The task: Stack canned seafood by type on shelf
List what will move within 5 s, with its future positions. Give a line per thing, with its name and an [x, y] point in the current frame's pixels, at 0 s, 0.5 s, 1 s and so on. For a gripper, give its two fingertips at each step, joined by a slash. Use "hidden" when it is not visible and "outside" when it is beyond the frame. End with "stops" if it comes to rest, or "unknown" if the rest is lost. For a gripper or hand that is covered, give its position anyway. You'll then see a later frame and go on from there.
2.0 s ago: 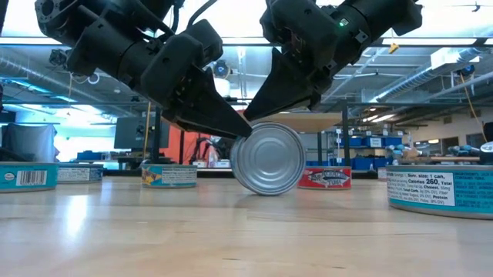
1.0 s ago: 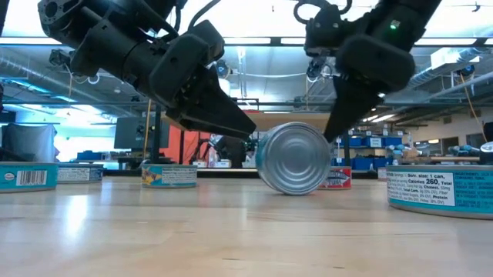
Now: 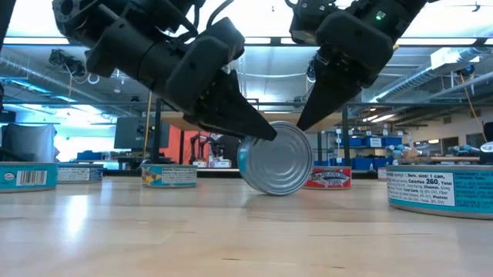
teal seafood can: [276, 158] [265, 146] [224, 56] [219, 73] [213, 90] [208, 104] [206, 108] [204, 113] stops
robot's left gripper: [268, 139]/[274, 137] [257, 128]/[259, 129] [220, 45]/[221, 48] [197, 68]/[198, 74] [199, 92]/[199, 98] [210, 96]/[211, 103] [201, 100]/[202, 107] [191, 103]/[190, 112] [202, 86]/[204, 92] [206, 93]/[207, 94] [203, 108]/[203, 108]

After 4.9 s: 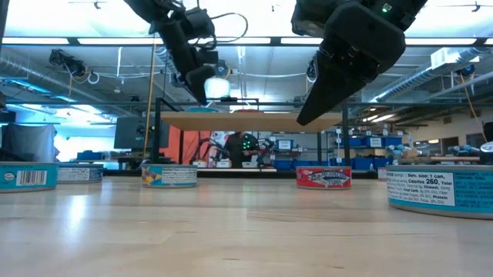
robot's left gripper: [204, 105]/[204, 105] [200, 109]/[200, 109] [193, 112]/[194, 112] [204, 100]/[204, 100] [223, 91]/[223, 91] [217, 73]/[217, 73] [213, 70]/[213, 70] [213, 67]/[213, 67] [212, 66]/[212, 66] [212, 68]/[211, 68] [210, 74]/[210, 74]
robot's right gripper: [301, 123]/[301, 123] [302, 123]/[302, 123] [302, 123]/[302, 123] [300, 115]/[300, 115] [281, 102]/[281, 102] [264, 94]/[264, 95] [261, 96]/[261, 96] [364, 109]/[363, 110] [445, 137]/[445, 137] [470, 159]/[470, 159] [450, 142]/[450, 142]

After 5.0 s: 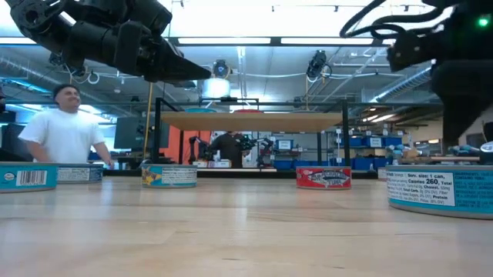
dark blue seafood can: hidden hidden hidden hidden hidden hidden hidden [459, 157] [358, 139] [309, 151] [305, 158]
robot's right gripper: [450, 142]/[450, 142] [476, 115]/[476, 115] outside outside outside outside outside [482, 149]/[483, 149] [355, 109]/[355, 109] [303, 112]/[303, 112] [320, 136]/[320, 136]

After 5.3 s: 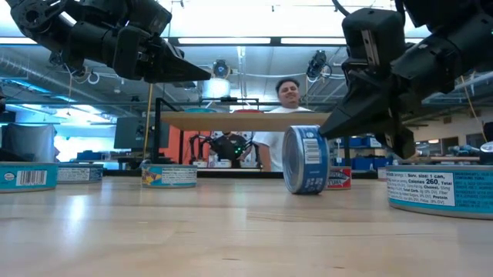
dark blue seafood can: [306, 160] [304, 160] [302, 160] [300, 160] [300, 160] [300, 160] [299, 160] [297, 159] stops
robot's right gripper: [320, 136]/[321, 138] [316, 128]/[323, 142] [311, 119]/[319, 138] [314, 121]/[322, 140] [314, 120]/[321, 138] [334, 133]/[337, 136] [320, 141]/[320, 141] [300, 137]/[300, 137] [297, 108]/[300, 110] [290, 107]/[301, 113] [295, 132]/[307, 132]

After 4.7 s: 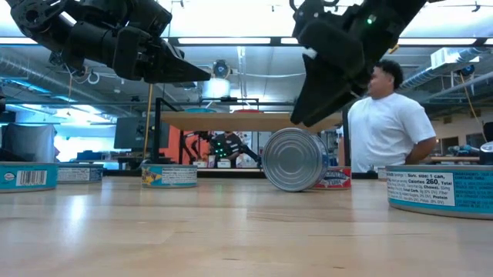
dark blue seafood can: [295, 159] [295, 159] [293, 156] [292, 121] [293, 66] [296, 70] [301, 88] [305, 103] [304, 105] stops
robot's right gripper: [294, 122]/[306, 124] [294, 138]/[305, 138] [295, 141]/[302, 142] [291, 85]/[295, 85] [294, 46]/[296, 40] [302, 64]/[303, 55] [299, 87]/[299, 79] [304, 100]/[303, 91] [300, 105]/[299, 93] [298, 105]/[299, 93] [286, 97]/[288, 90]

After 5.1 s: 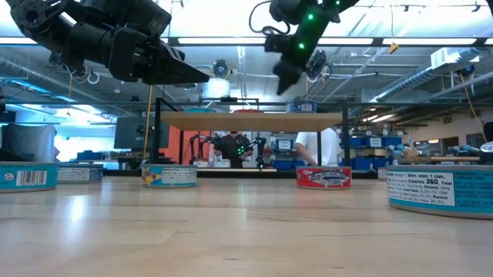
robot's right gripper: [277, 94]/[279, 91] [253, 92]/[254, 92] [259, 100]/[259, 100] [311, 73]/[311, 73] [364, 99]/[365, 99] [392, 126]/[392, 126] [397, 145]/[397, 145] [402, 164]/[402, 164] [408, 169]/[408, 169] [435, 171]/[435, 171] [472, 171]/[472, 171]

